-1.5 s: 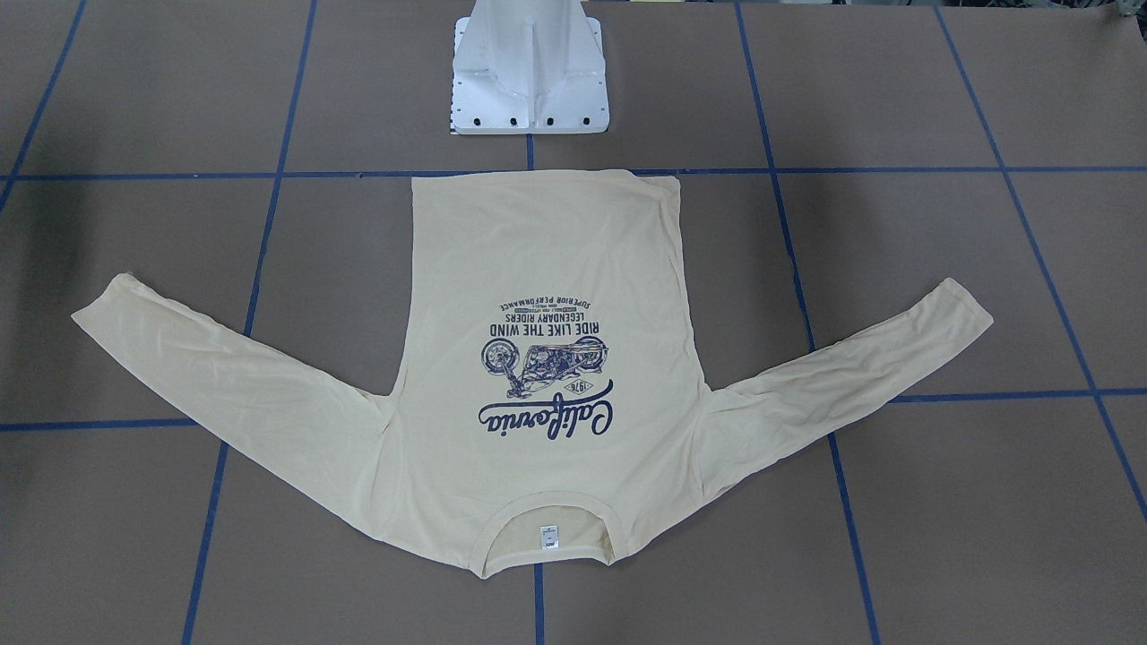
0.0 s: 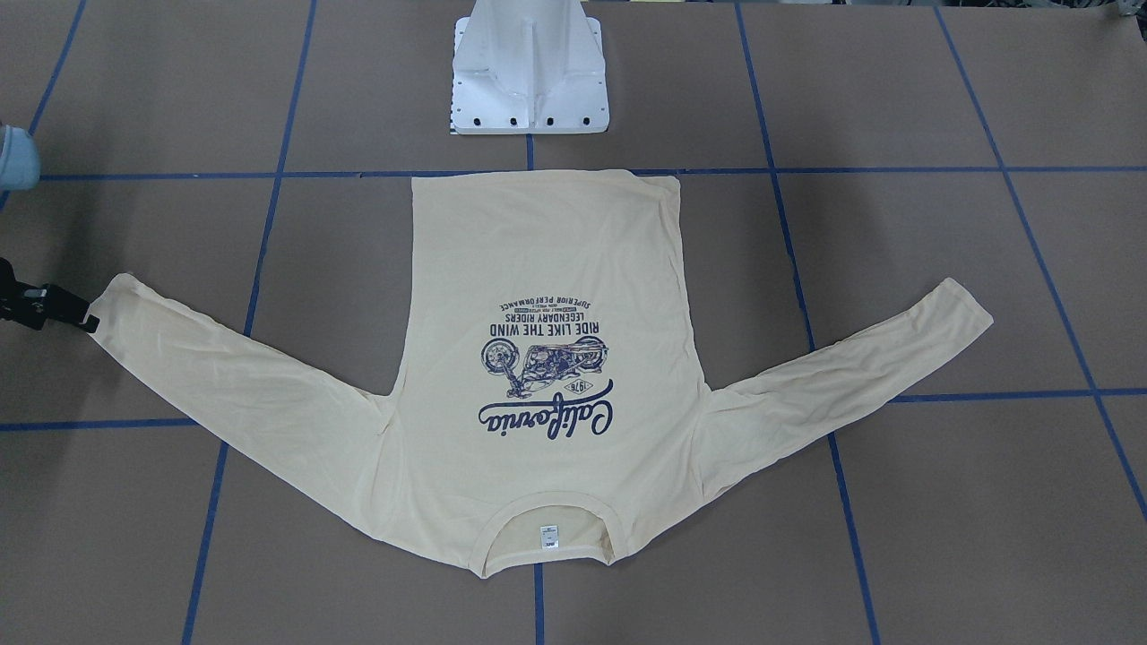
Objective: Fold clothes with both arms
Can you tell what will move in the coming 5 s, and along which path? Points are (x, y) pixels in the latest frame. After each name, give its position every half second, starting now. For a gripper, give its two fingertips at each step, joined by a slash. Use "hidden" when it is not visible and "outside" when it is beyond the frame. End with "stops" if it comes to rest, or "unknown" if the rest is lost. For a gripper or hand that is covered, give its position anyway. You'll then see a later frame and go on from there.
cream long-sleeve printed shirt: (536, 385) (536, 385) (543, 386) (550, 386) (558, 387) (571, 387) (585, 387) stops
robot's left gripper: outside outside outside outside outside outside outside outside outside (1109, 277)/(1043, 251) (1047, 326)/(992, 310)
robot's right gripper: (95, 327)/(44, 324) (92, 320)/(60, 318) (93, 318)/(71, 317) (103, 308)/(103, 308) (230, 368)/(230, 368) (426, 435)/(426, 435) (619, 409)/(618, 409) (689, 388)/(689, 388) (731, 373)/(718, 373) (809, 363)/(736, 361) (690, 377)/(612, 366)

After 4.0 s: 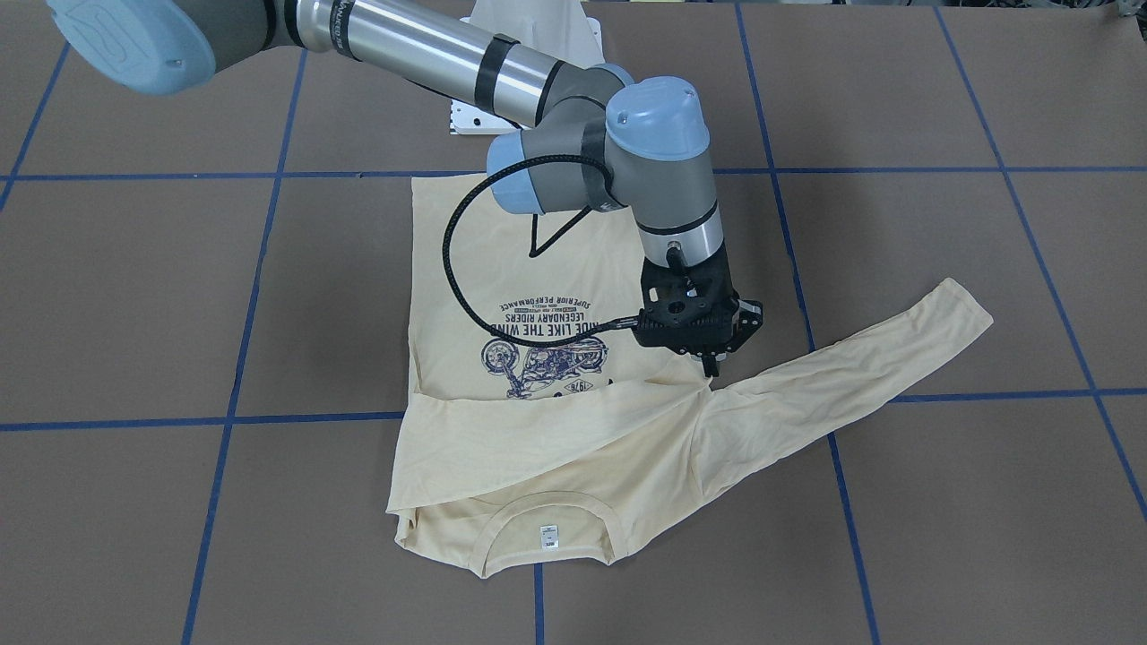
robot's left gripper: outside (1108, 277)/(1043, 251) (1047, 326)/(992, 310) (1036, 332)/(1004, 324) (1022, 333)/(1000, 327) (1007, 331)/(985, 325) (1001, 329)/(980, 323) (994, 324)/(974, 318) (991, 323)/(975, 318) (970, 316)/(970, 316) (889, 324)/(889, 324)
robot's right gripper: (731, 373)/(718, 373) (809, 363)/(736, 361) (688, 377)/(611, 366) (469, 360)/(404, 351) (341, 349)/(280, 342) (322, 348)/(262, 340) (323, 348)/(263, 340) (324, 347)/(263, 339) (323, 347)/(263, 339) (318, 342)/(257, 334) (267, 332)/(209, 324)

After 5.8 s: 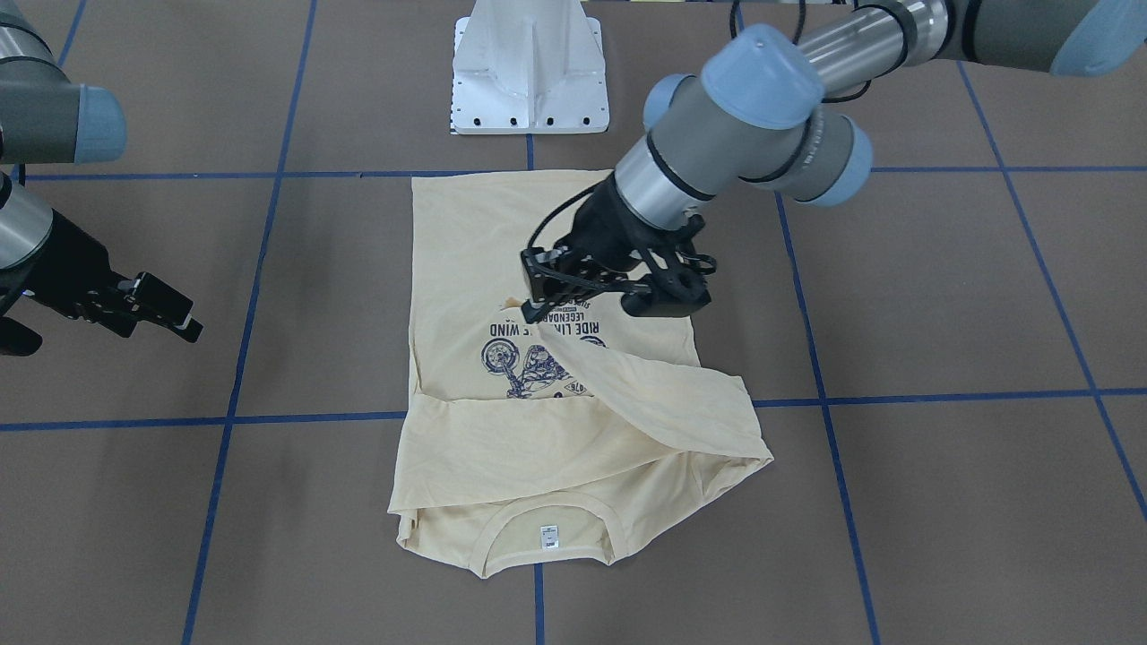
robot's left gripper: (538, 320)/(537, 320) (434, 320)/(434, 320) (416, 319)/(415, 319) (407, 323)/(395, 323) (459, 300)/(407, 297) (583, 269)/(534, 258) (651, 260)/(603, 246) stops
robot's right gripper: (197, 336)/(136, 332) (193, 338)/(131, 334) (193, 338)/(131, 334) (196, 338)/(134, 334) (251, 338)/(192, 330) (383, 267)/(333, 253) (446, 209)/(404, 194) (453, 193)/(416, 178) (437, 196)/(403, 181) stops

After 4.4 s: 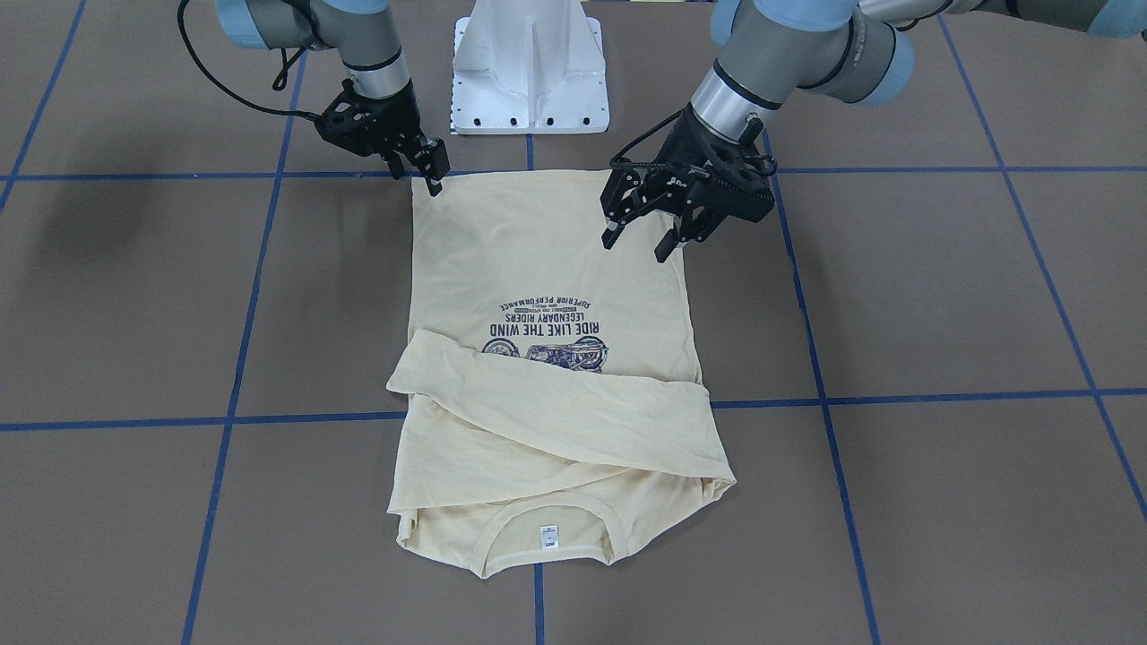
robot's left gripper: (656, 261)/(607, 248) (656, 261)/(607, 248) (656, 261)/(607, 249) (656, 261)/(607, 248) (656, 262)/(606, 249) (691, 270)/(647, 269) (708, 226)/(671, 232) (681, 187)/(652, 195) (680, 180)/(654, 188) stops
robot's right gripper: (436, 194)/(403, 179) (436, 190)/(403, 176) (434, 188)/(404, 175) (430, 187)/(411, 178) (422, 180)/(422, 180) (418, 167)/(418, 167) stops

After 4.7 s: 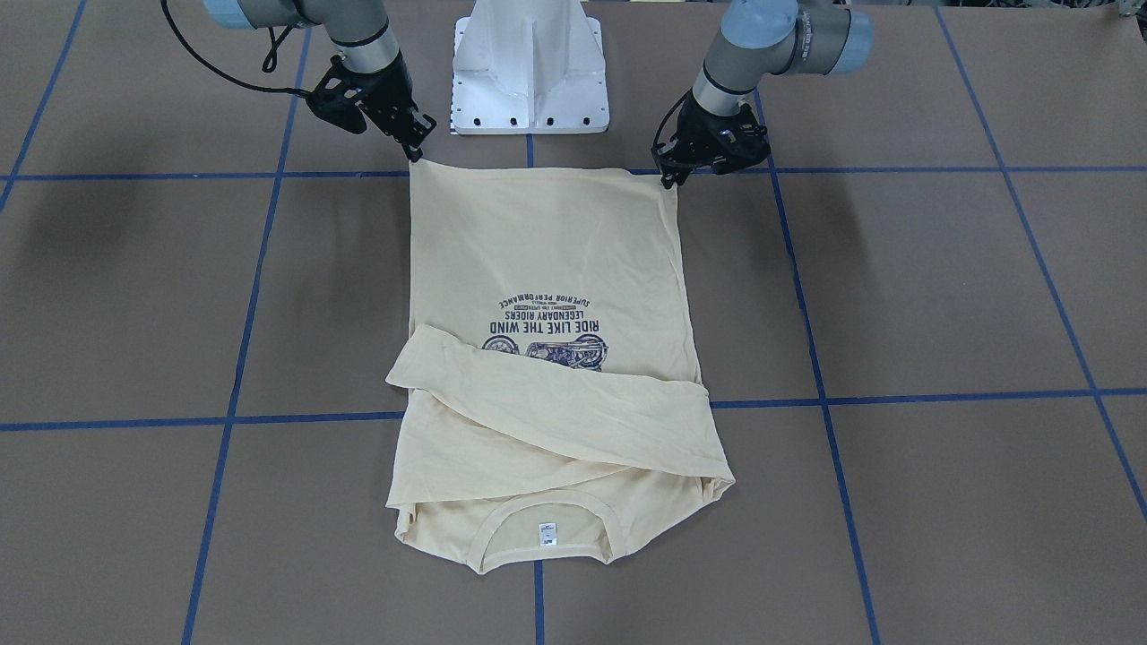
cream long-sleeve printed shirt: (550, 367) (550, 367) (550, 367) (550, 367) (550, 367) (548, 347) (545, 323) (545, 322) (549, 358) (553, 383) (556, 392)
robot's left gripper: (676, 185)/(665, 188) (679, 179)/(661, 184) (679, 177)/(664, 181) (675, 175)/(663, 179) (672, 180)/(670, 180) (668, 168)/(668, 168) (654, 108)/(654, 108) (649, 85)/(649, 85) (659, 150)/(659, 150) (709, 260)/(709, 260) (732, 348)/(731, 348)
robot's right gripper: (417, 160)/(417, 160) (418, 161)/(418, 160) (417, 161)/(417, 161) (416, 161)/(416, 161) (415, 163)/(414, 163) (415, 161)/(415, 161) (401, 137)/(401, 136) (394, 114)/(394, 114) (390, 201)/(390, 201) (363, 305)/(363, 305) (370, 396)/(370, 396)

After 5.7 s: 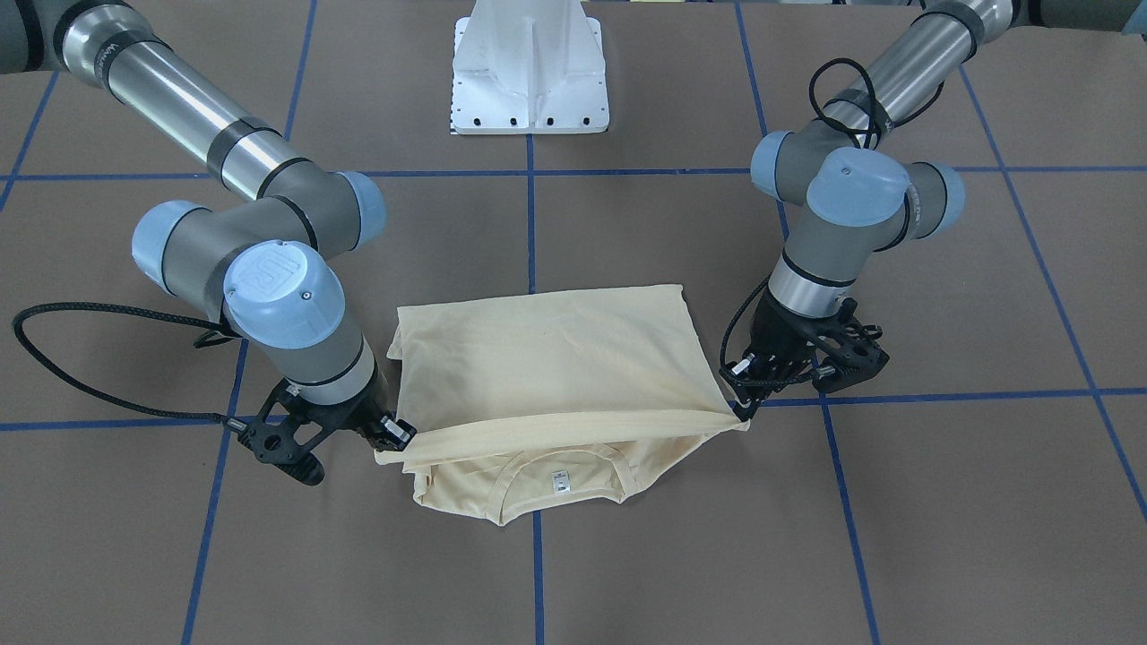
robot's left gripper: (742, 433)/(741, 433) (744, 450)/(744, 450) (746, 454)/(744, 455) (777, 468)/(764, 472) (780, 459)/(767, 462) stops
robot's right gripper: (385, 451)/(385, 450) (397, 461)/(396, 460) (418, 469)/(399, 460) (434, 479)/(397, 457) (433, 398)/(402, 375) (437, 349)/(409, 329) (434, 330)/(406, 312) (412, 320)/(385, 301) (420, 315)/(393, 297) stops

